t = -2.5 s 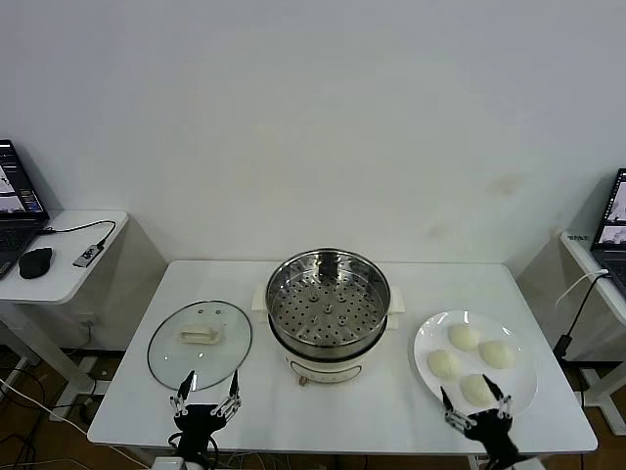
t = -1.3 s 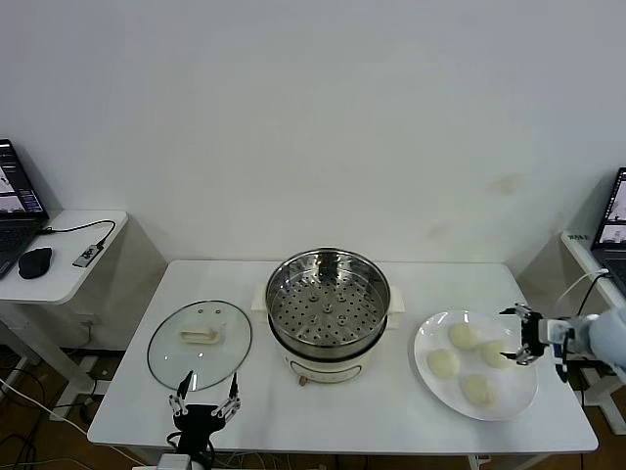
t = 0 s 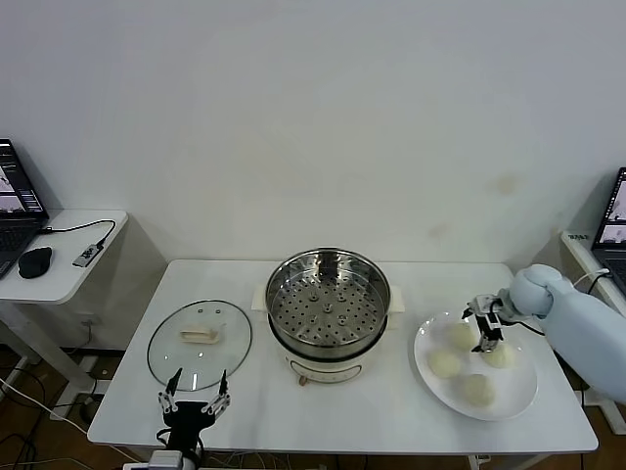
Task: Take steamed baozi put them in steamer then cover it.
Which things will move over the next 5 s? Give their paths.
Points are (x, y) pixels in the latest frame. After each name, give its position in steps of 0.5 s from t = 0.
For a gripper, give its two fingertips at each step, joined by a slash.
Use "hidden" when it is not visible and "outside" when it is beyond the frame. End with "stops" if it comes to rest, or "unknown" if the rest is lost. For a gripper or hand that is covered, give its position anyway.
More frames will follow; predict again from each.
white baozi: (464, 336) (468, 323) (472, 311) (468, 290) (404, 253) (341, 258) (325, 268) (321, 277) stops
robot's left gripper: (182, 371)/(226, 373) (180, 370)/(224, 372) (171, 369)/(215, 369) (174, 368)/(217, 367) (171, 369)/(214, 367) (162, 367)/(205, 364) (162, 366)/(205, 362) (160, 366)/(203, 362) (161, 365)/(204, 361) (160, 360)/(203, 358) (157, 353)/(200, 351)
robot's right gripper: (466, 325)/(474, 354) (468, 329)/(474, 351) (479, 311)/(485, 335) (460, 266)/(467, 292) (384, 237)/(394, 263) (324, 254)/(342, 274) (313, 274)/(335, 287) (311, 276)/(338, 286) (316, 261)/(346, 279) (376, 253)/(397, 286) (448, 294)/(461, 331)

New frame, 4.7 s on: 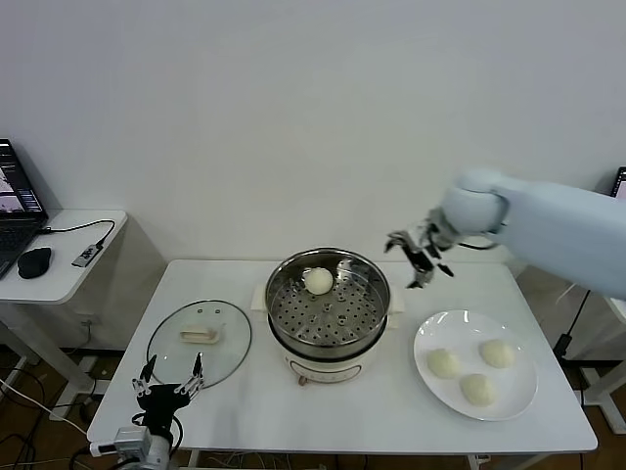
white baozi: (444, 363) (444, 363) (444, 363) (444, 363) (444, 363) (447, 359) (448, 332) (414, 283) (356, 271) (325, 289) (294, 307)
robot's left gripper: (157, 358)/(200, 355) (161, 353)/(204, 351) (153, 352)/(197, 349) (147, 351)/(191, 348) (145, 351)/(190, 348) (143, 350)/(188, 347) (143, 348)/(188, 345) (145, 345)/(190, 342) stops
robot's right gripper: (411, 264)/(428, 300) (460, 311)/(472, 349) (461, 340)/(473, 377) (450, 346)/(460, 382) (443, 352)/(451, 381) (448, 354)/(454, 376) (455, 316)/(460, 339) (409, 259)/(412, 283) (331, 267)/(333, 291) (303, 293)/(304, 316) (301, 288)/(303, 322)

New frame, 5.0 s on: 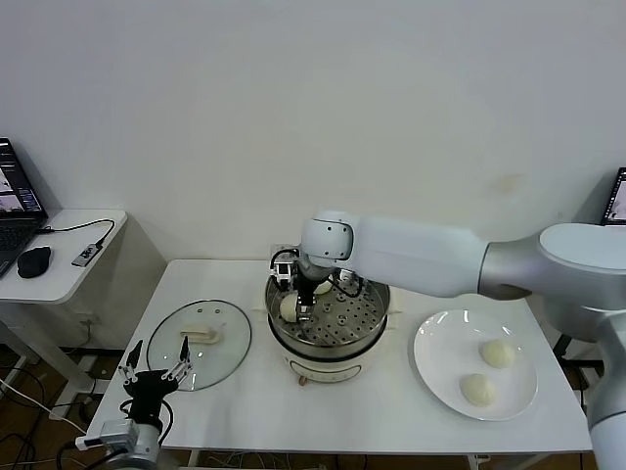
white baozi: (478, 390) (478, 390) (478, 390) (478, 390) (478, 390) (478, 390) (479, 388) (479, 366) (458, 305) (389, 267) (337, 294)
robot's left gripper: (142, 343)/(187, 339) (143, 340)/(188, 337) (150, 343)/(195, 340) (154, 347)/(198, 344) (153, 348)/(197, 345) (152, 348)/(196, 346) (153, 349)/(197, 346) (154, 347)/(199, 344) (157, 344)/(201, 342) (151, 344)/(196, 342) (145, 344)/(191, 341)
robot's right gripper: (301, 288)/(303, 322) (356, 269)/(365, 304) (442, 296)/(455, 334) (489, 346)/(503, 386) (489, 368)/(503, 407) (479, 372)/(491, 409) (478, 378)/(486, 404) (482, 356)/(490, 382) (460, 281)/(466, 307) (373, 256)/(383, 282) (329, 292)/(347, 313)

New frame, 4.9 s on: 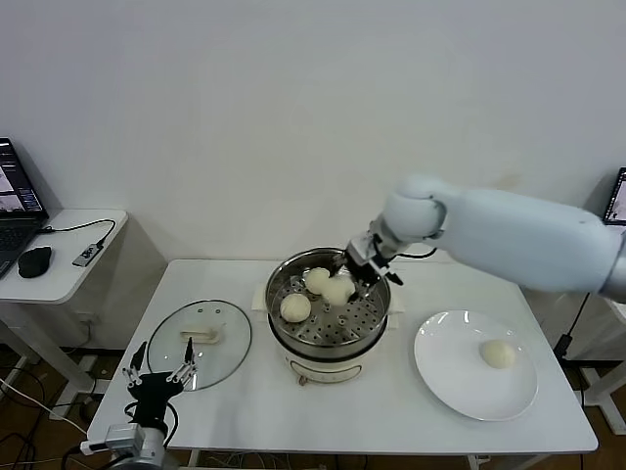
white baozi: (337, 290) (336, 310) (336, 322) stops
white baozi: (498, 353) (498, 353) (498, 353) (498, 353) (498, 353) (498, 353) (498, 353) (498, 353) (498, 353) (498, 351) (494, 329)
robot's right gripper: (332, 285)/(349, 308) (326, 311)/(349, 325) (327, 318)/(355, 331) (329, 299)/(363, 320) (378, 271)/(397, 306) (475, 303)/(485, 341) (521, 337)/(532, 375) (514, 343)/(523, 378) (503, 341)/(509, 373) (500, 347)/(505, 370) (503, 323)/(507, 346)

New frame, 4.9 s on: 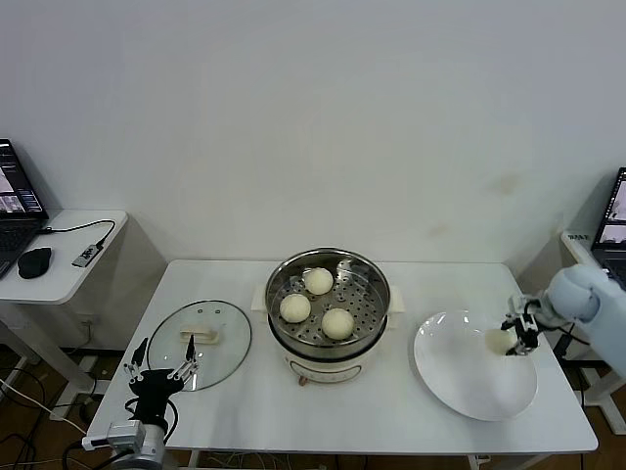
white baozi: (501, 341) (466, 280) (397, 277) (352, 286) (353, 292) stops
robot's left gripper: (147, 340)/(192, 338) (152, 338)/(196, 336) (148, 340)/(193, 337) (147, 340)/(192, 337) (146, 339)/(191, 335) (145, 339)/(190, 335) (148, 338)/(193, 335) (148, 339)/(193, 336) (141, 333)/(182, 345) (175, 336)/(191, 359) (186, 322)/(193, 345)
robot's right gripper: (505, 333)/(509, 355) (466, 270)/(468, 293) (387, 252)/(388, 276) (359, 280)/(360, 302) (362, 287)/(363, 309) (368, 268)/(367, 302) (370, 248)/(358, 282) (388, 235)/(360, 264) (480, 273)/(439, 286) (596, 339)/(543, 335) outside/(583, 368)

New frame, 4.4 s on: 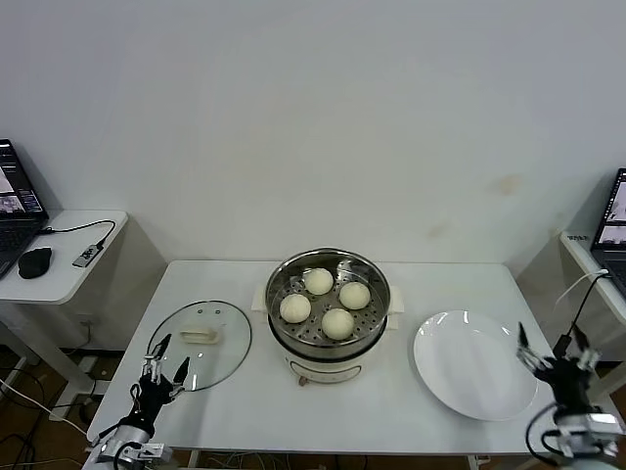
glass lid with cream handle: (200, 346) (200, 346) (200, 346) (200, 346) (196, 345) (193, 345) (182, 337) (185, 322) (213, 296) (266, 289) (308, 290)
robot's left gripper: (169, 337)/(189, 359) (184, 325)/(192, 348) (188, 312)/(194, 336) (193, 304)/(198, 327) (197, 301)/(202, 322) (197, 311)/(199, 317) (184, 308)/(185, 311) (168, 285)/(169, 288) (195, 257)/(196, 260) (260, 247)/(261, 250) (307, 250)/(307, 253)
robot's right gripper: (579, 328)/(528, 326) outside/(579, 365) outside/(590, 378) outside/(590, 384) outside/(589, 388) outside/(582, 387) (624, 389)/(567, 378) (586, 377)/(533, 372) (552, 375)/(503, 372) (539, 373)/(492, 373) (537, 375)/(490, 375)

